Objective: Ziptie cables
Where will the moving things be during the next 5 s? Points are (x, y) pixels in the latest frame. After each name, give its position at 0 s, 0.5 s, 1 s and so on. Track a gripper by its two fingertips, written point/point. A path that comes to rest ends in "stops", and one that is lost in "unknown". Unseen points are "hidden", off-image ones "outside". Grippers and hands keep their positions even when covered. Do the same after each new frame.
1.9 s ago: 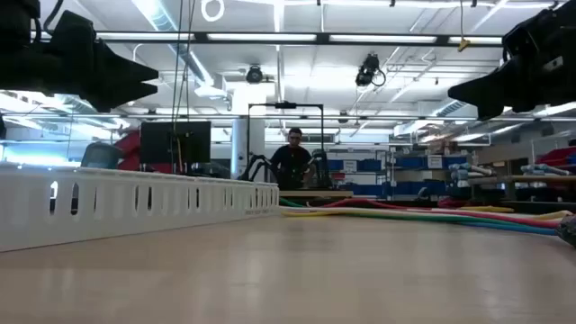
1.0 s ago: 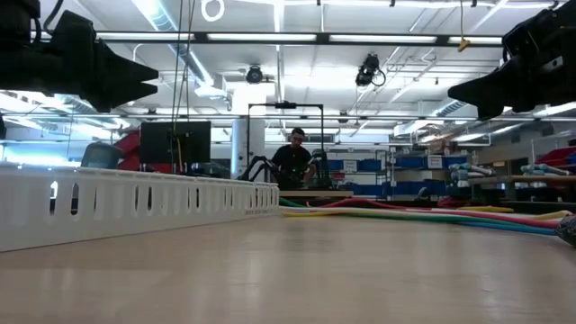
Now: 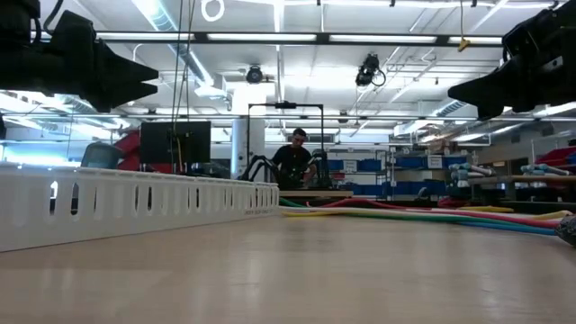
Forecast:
robot's right gripper: (452, 91)/(451, 91) (452, 91)/(451, 91) (452, 91)/(451, 91) (452, 91)/(451, 91) (452, 91)/(451, 91) (452, 91)/(451, 91) (452, 91)/(451, 91) (449, 96)/(449, 96) (405, 118)/(405, 118) (289, 96)/(289, 96) (205, 131)/(205, 131)

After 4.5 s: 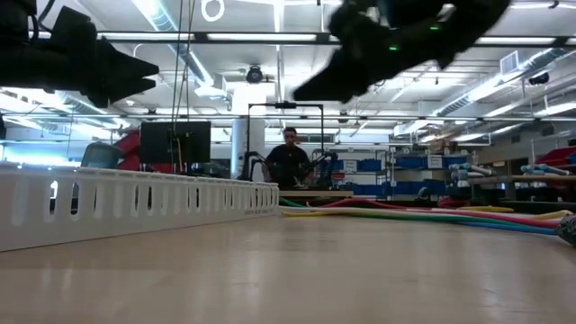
white slotted wire duct: (124, 203) (124, 203) (124, 203) (136, 202) (155, 199) (232, 197) (254, 198) stops
robot's left gripper: (157, 84)/(159, 71) (158, 84)/(158, 68) (158, 100)/(158, 82) (158, 101)/(158, 82) (158, 101)/(158, 82) (158, 102)/(158, 83) (159, 112)/(161, 96) (160, 124)/(162, 113) (162, 101)/(158, 93) (142, 86)/(131, 76) (81, 124)/(61, 114)
robot's right gripper: (289, 96)/(289, 96) (205, 131)/(205, 131) (187, 169)/(184, 166) (220, 195)/(216, 193) (250, 196)/(250, 196) (303, 196)/(303, 196) (314, 192)/(313, 191) (308, 116)/(308, 118) (326, 132)/(325, 132) (363, 195)/(363, 193) (370, 180)/(370, 179)

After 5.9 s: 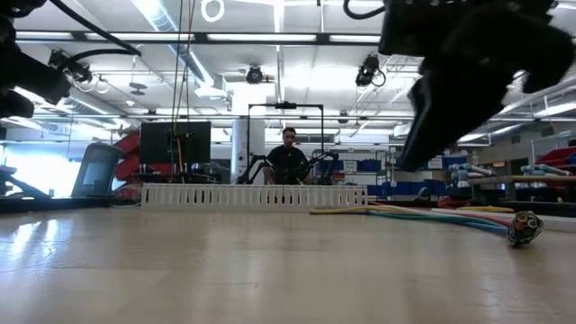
robot's left gripper: outside outside outside (66, 220)/(56, 225) (235, 142)/(236, 140) (211, 45)/(213, 40) (193, 119)/(196, 110) (209, 143)/(213, 118) (246, 137)/(254, 107) (216, 186)/(232, 178) (222, 228)/(231, 226)
robot's right gripper: (410, 169)/(405, 168) (458, 169)/(449, 171) (464, 153)/(453, 157) (454, 148)/(445, 153) (445, 136)/(437, 142) (442, 138)/(436, 140) (380, 151)/(379, 162) (374, 147)/(373, 158) stops

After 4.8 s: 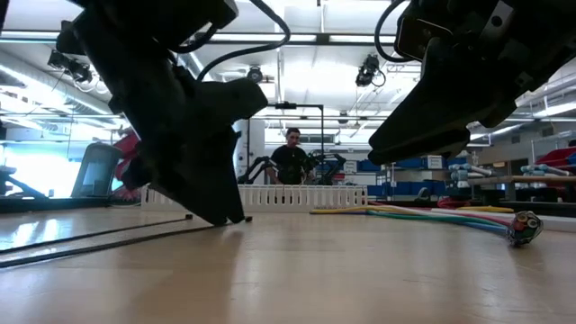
black zip tie: (117, 244) (119, 247) (122, 246) (123, 235) (125, 208) (154, 188) (188, 170) (222, 151) (227, 156) (232, 160) (227, 155)
black zip tie: (92, 235) (92, 235) (92, 235) (92, 235) (92, 235) (103, 243) (117, 252) (131, 262) stops
robot's left gripper: (218, 232)/(235, 229) (226, 218)/(229, 217) (235, 213)/(247, 208) (228, 228)/(238, 226) (255, 195)/(255, 195) (280, 81)/(280, 81) (266, 85)/(266, 85) (270, 80)/(270, 80) (271, 88)/(271, 87) (272, 102)/(272, 102) (275, 94)/(275, 94)
robot's right gripper: (375, 145)/(373, 156) (377, 144)/(375, 156) (377, 144)/(375, 156) (377, 143)/(374, 155) (357, 122)/(357, 133) (352, 119)/(350, 132) (322, 102)/(320, 113) (321, 111)/(318, 120) (320, 111)/(318, 121) (300, 105)/(298, 107) (296, 99)/(298, 105)

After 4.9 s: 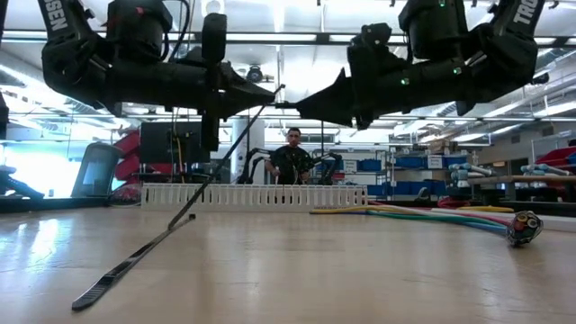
black zip tie: (227, 156) (227, 153) (232, 153) (234, 156) (241, 154) (259, 148) (283, 158) (304, 167) (309, 162) (305, 158) (302, 163)
black zip tie: (130, 262) (130, 262) (130, 262) (130, 262) (133, 262) (142, 263) stops
robot's left gripper: (275, 97)/(275, 97) (275, 92)/(275, 92) (281, 87)/(281, 87) (288, 92)/(288, 92) (287, 92)/(288, 92) (290, 101)/(290, 101) (296, 102)/(296, 101) (297, 97)/(297, 96) (298, 91)/(300, 85) (298, 84)/(299, 83) (300, 84)/(300, 84)
robot's right gripper: (297, 106)/(300, 111) (294, 83)/(294, 87) (291, 79)/(291, 83) (291, 78)/(291, 82) (292, 76)/(292, 77) (292, 75)/(292, 75) (287, 75)/(287, 75) (287, 82)/(287, 82) (287, 79)/(287, 79) (288, 71)/(288, 71) (290, 62)/(288, 68)

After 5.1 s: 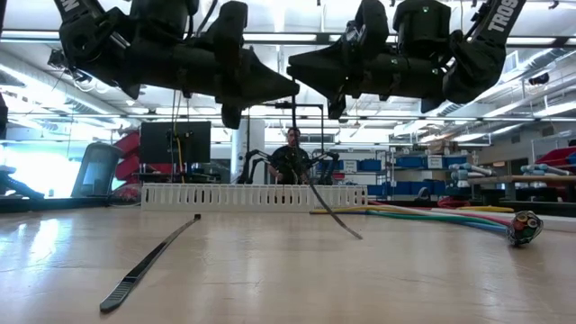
black zip tie: (301, 164) (300, 165) (299, 165) (301, 166) (304, 168) (298, 173) (288, 178) (285, 178) (286, 176) (288, 172) (290, 167)
robot's left gripper: (299, 89)/(299, 89) (298, 93)/(298, 93) (299, 93)/(299, 93) (300, 83)/(301, 79) (299, 84)/(300, 81) (300, 83)/(300, 83) (297, 100)/(297, 100) (296, 112)/(296, 112) (293, 117)/(293, 117) stops
robot's right gripper: (290, 61)/(288, 68) (291, 62)/(290, 70) (291, 65)/(291, 66) (291, 68)/(291, 68) (290, 66)/(290, 66) (292, 60)/(290, 67) (303, 38)/(299, 47) (335, 115)/(332, 109) (304, 170)/(298, 154) (289, 192)/(279, 173) (306, 211)/(293, 190)

